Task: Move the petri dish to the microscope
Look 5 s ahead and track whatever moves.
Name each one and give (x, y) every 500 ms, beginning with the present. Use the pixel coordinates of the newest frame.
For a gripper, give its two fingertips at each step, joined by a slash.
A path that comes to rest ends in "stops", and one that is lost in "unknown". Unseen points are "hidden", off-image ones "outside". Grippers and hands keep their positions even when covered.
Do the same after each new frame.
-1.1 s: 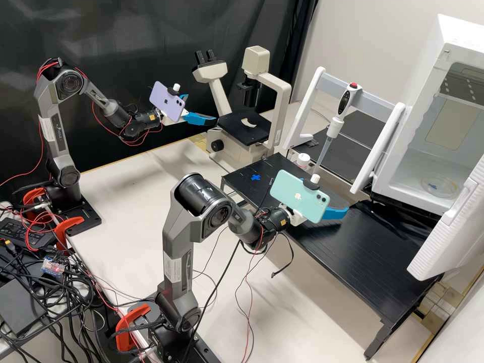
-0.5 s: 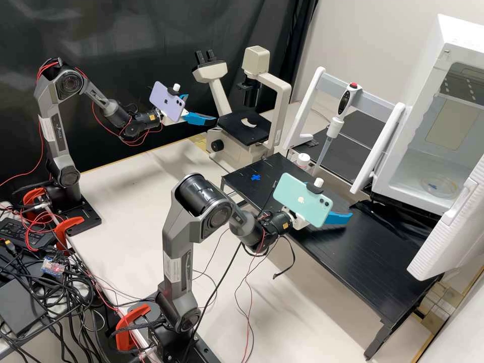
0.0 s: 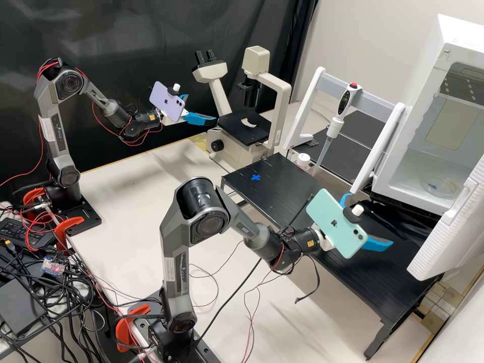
robot's right gripper: (387, 244)/(351, 199) (437, 231)/(398, 184) (472, 213)/(428, 169) (471, 197)/(425, 161) (461, 206)/(416, 174) (454, 201)/(427, 181) (456, 204)/(430, 183) (457, 208)/(430, 186) (453, 212)/(427, 190) (447, 216)/(421, 194) (413, 221)/(388, 196)

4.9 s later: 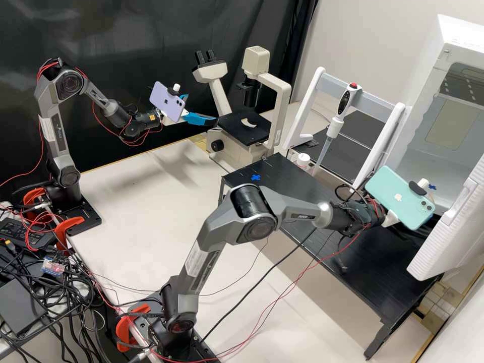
robot's right gripper: (422, 220)/(397, 195) (371, 211)/(343, 189) (313, 172)/(281, 163) (274, 138)/(244, 137) (263, 118)/(235, 117) (263, 124)/(237, 121) (264, 123)/(239, 118) (268, 121)/(243, 115) (265, 120)/(241, 115) (271, 122)/(230, 115) (269, 130)/(229, 123)

